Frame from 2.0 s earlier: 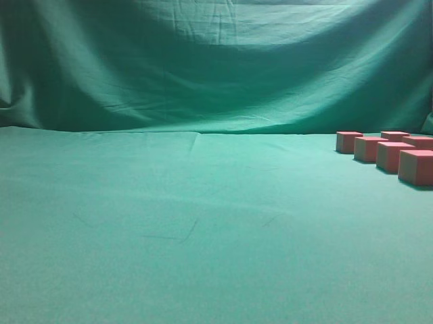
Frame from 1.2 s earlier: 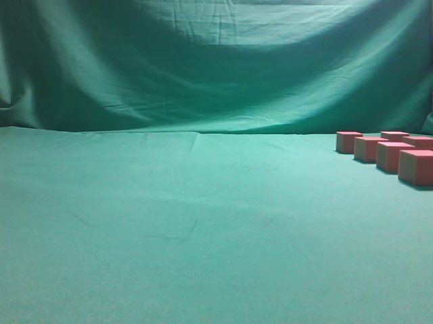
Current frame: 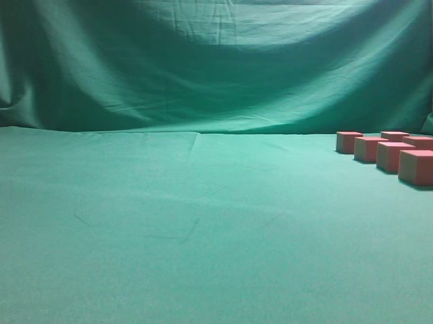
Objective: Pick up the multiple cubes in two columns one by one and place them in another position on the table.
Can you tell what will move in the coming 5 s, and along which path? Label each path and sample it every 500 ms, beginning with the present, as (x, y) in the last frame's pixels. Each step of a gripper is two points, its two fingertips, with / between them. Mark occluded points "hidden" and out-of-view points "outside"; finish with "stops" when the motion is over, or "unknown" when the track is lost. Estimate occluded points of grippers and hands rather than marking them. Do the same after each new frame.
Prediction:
pink cube: hidden hidden hidden hidden hidden hidden (331, 52) (271, 109) (263, 150) (263, 155) (263, 155)
black gripper: outside outside outside outside (426, 196)/(432, 184) (404, 145)/(415, 139) (312, 63)/(345, 56) (257, 120)/(282, 111) (249, 160)/(274, 151) (248, 164)/(273, 155) outside

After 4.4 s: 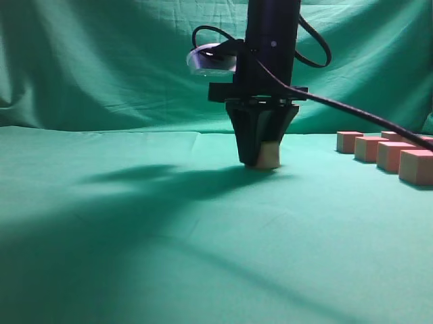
pink cube: hidden hidden hidden hidden hidden hidden hidden hidden (324, 16) (245, 58) (212, 108)
black gripper: (248, 164)/(273, 155) outside outside outside outside outside outside outside (304, 20)/(340, 12) (228, 62)/(259, 52) (197, 113)/(223, 103)

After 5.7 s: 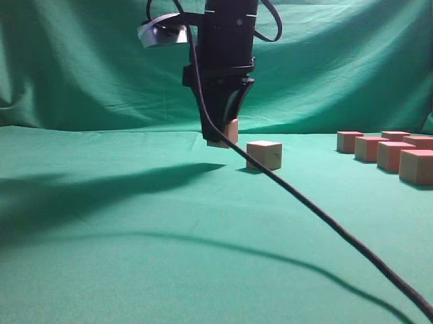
pink cube: (223, 133) (222, 141) (221, 151) (222, 150) (224, 150) (229, 150) stops
black gripper: (213, 140)/(229, 131) (214, 148)/(228, 137) (213, 158)/(226, 146) (213, 158)/(227, 146) (216, 158)/(230, 146) (218, 160)/(234, 145) (208, 143)/(234, 124) (227, 99)/(261, 84) (302, 89)/(331, 79) (376, 79)/(402, 73) (402, 106)/(432, 103)

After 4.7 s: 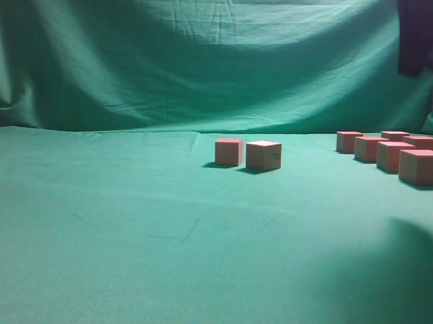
pink cube: (419, 167) (419, 167) (422, 166) (391, 122) (259, 19) (182, 96) (181, 129) (181, 142) (181, 149) (181, 153) (181, 153)
black gripper: (409, 74)/(432, 71) (396, 131)/(432, 128) (394, 167)/(432, 163) (368, 130)/(402, 122) (237, 26)/(275, 16) (161, 102)/(197, 91) (164, 136)/(194, 130) (164, 148)/(194, 142) (164, 153)/(193, 148) (148, 151)/(199, 146) outside

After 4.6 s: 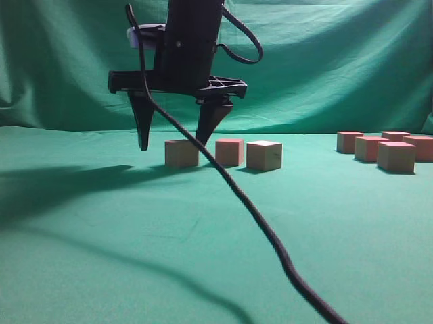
pink cube: hidden hidden hidden hidden hidden hidden hidden (340, 56) (217, 67) (153, 122) (149, 139)
black gripper: (143, 150)/(200, 146) outside outside outside outside (432, 165)/(432, 162) (432, 170)/(432, 166) (362, 99)/(388, 93) (196, 66)/(236, 64) (134, 122)/(171, 126) (132, 139)/(166, 144)

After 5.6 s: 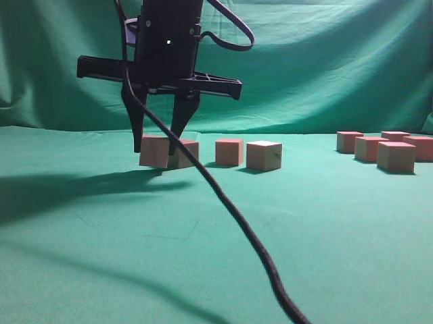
pink cube: (154, 151) (156, 152) (156, 159) stops
pink cube: (396, 157) (396, 157) (396, 157) (396, 157) (396, 157) (396, 157) (396, 157) (396, 157) (396, 157) (398, 157) (386, 113)
black gripper: (137, 152)/(171, 155) (139, 153)/(172, 155) (139, 159)/(173, 161) (127, 156)/(196, 157) outside outside outside (394, 103)/(432, 102) (368, 144)/(428, 143) (380, 163)/(416, 159) (369, 122)/(405, 116)

